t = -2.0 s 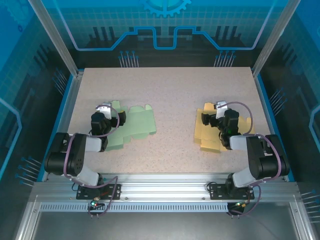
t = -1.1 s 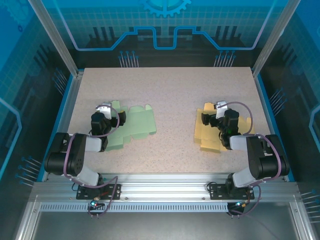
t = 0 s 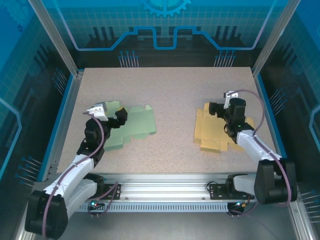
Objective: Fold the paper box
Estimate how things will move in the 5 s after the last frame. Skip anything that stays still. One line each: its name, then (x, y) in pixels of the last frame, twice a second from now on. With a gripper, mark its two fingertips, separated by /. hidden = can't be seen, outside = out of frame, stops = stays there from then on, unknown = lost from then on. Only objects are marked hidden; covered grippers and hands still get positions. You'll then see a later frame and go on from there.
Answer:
yellow paper box: (222, 129) (222, 129) (222, 129) (222, 129) (222, 129) (219, 125) (197, 103) (185, 103) (190, 112) (185, 111) (182, 110)
robot's left gripper: (106, 110)/(122, 107) (157, 126)/(171, 123) (178, 137)/(190, 133) (190, 137)/(200, 134) (194, 140)/(202, 137) (197, 140)/(198, 140) (184, 115)/(184, 115) (164, 115)/(164, 115) (156, 104)/(156, 104) (155, 100)/(155, 101) (155, 94)/(158, 101)
robot's right gripper: (214, 103)/(232, 104) (226, 115)/(245, 120) (230, 121)/(250, 128) (231, 121)/(251, 128) (232, 121)/(252, 128) (232, 121)/(252, 128) (223, 119)/(242, 125) (211, 113)/(228, 112) (206, 99)/(224, 87) (203, 104)/(207, 99) (199, 104)/(199, 104)

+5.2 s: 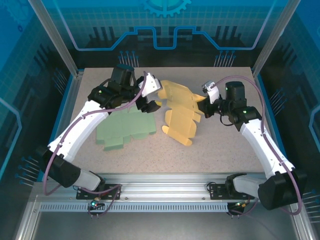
yellow paper box: (181, 110) (178, 110) (177, 111) (182, 114) (185, 117) (185, 120) (185, 122) (184, 121) (186, 121) stops
robot's left gripper: (155, 87)/(161, 103) (156, 73)/(161, 88) (162, 77)/(163, 88) (163, 85)/(163, 85) (173, 95)/(174, 95) (173, 101)/(173, 101) (174, 102)/(174, 102) (174, 102)/(174, 102) (174, 103)/(174, 103) stops
robot's right gripper: (197, 102)/(197, 102) (193, 104)/(193, 103) (191, 104)/(192, 103) (193, 102)/(193, 102) (204, 107)/(211, 106) (214, 104)/(224, 108) (203, 98)/(211, 102) (194, 96)/(203, 99) (190, 102)/(195, 105) (192, 110)/(199, 113) (206, 120)/(209, 123)

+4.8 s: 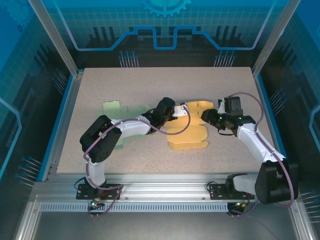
robot's right gripper: (203, 116)/(209, 120) (204, 116)/(206, 117) (204, 116)/(209, 118) (201, 118)/(203, 120) (198, 115)/(200, 116) (197, 121)/(201, 124) (209, 113)/(215, 117) (229, 108)/(236, 113) (222, 99)/(228, 103) (209, 104)/(214, 107) (211, 108)/(216, 111)

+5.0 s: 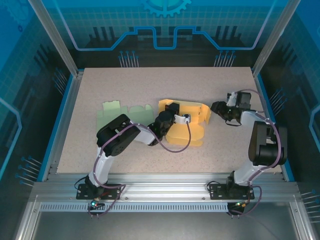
yellow paper box: (185, 121) (186, 121) (185, 121) (184, 121) (182, 121) (183, 121) (184, 121) (185, 121) (186, 123) (186, 127) (189, 127)
robot's left gripper: (178, 104)/(178, 104) (178, 104)/(178, 104) (178, 105)/(178, 105) (178, 105)/(178, 105) (177, 105)/(177, 105) (177, 105)/(177, 105) (178, 105)/(178, 105) (178, 106)/(178, 106) (176, 96)/(181, 109) (155, 96)/(172, 106) (140, 108)/(157, 111)
robot's right gripper: (211, 108)/(216, 111) (218, 105)/(222, 109) (206, 113)/(210, 116) (201, 117)/(206, 120) (198, 116)/(205, 119) (195, 118)/(202, 120) (195, 112)/(203, 113) (198, 111)/(201, 111) (201, 111)/(202, 111) (201, 115)/(202, 115) (209, 121)/(211, 121)

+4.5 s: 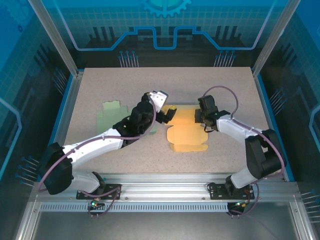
yellow paper box: (186, 127) (189, 127) (192, 126) (195, 125) (195, 125) (195, 124) (195, 125) stops
robot's left gripper: (155, 96)/(173, 106) (140, 108)/(157, 111) (149, 108)/(165, 112) (158, 107)/(173, 109) (164, 108)/(179, 110) (168, 109)/(182, 110) (158, 123)/(172, 122) (172, 130)/(186, 130) (171, 123)/(186, 123) (174, 121)/(189, 121) (182, 119)/(194, 120)
robot's right gripper: (201, 115)/(202, 115) (209, 121)/(210, 121) (209, 113)/(210, 113) (209, 112)/(210, 112) (208, 111)/(209, 111) (210, 109)/(211, 109) (210, 111)/(211, 111) stops

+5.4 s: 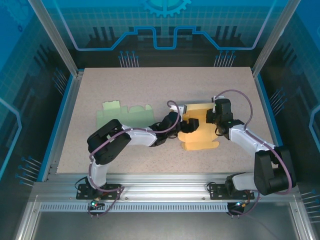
yellow paper box: (198, 125) (197, 125) (197, 125) (197, 126) (197, 127) (197, 126) (196, 123) (193, 123) (190, 123) (187, 123) (186, 127)
robot's left gripper: (186, 119)/(197, 121) (178, 120)/(190, 125) (153, 105)/(164, 106) (161, 107)/(169, 108) (176, 115)/(183, 119) (180, 116)/(186, 120) (182, 110)/(184, 112) (181, 102)/(181, 102) (174, 97)/(175, 97) (170, 100)/(178, 101) (169, 106)/(182, 108)
robot's right gripper: (211, 112)/(212, 112) (211, 112)/(212, 112) (211, 112)/(212, 112) (211, 112)/(212, 112) (211, 112)/(212, 112) (211, 112)/(212, 112) (211, 112)/(212, 112) (210, 109)/(211, 109) (203, 106)/(204, 106) (199, 111)/(200, 111) (202, 118)/(203, 118)

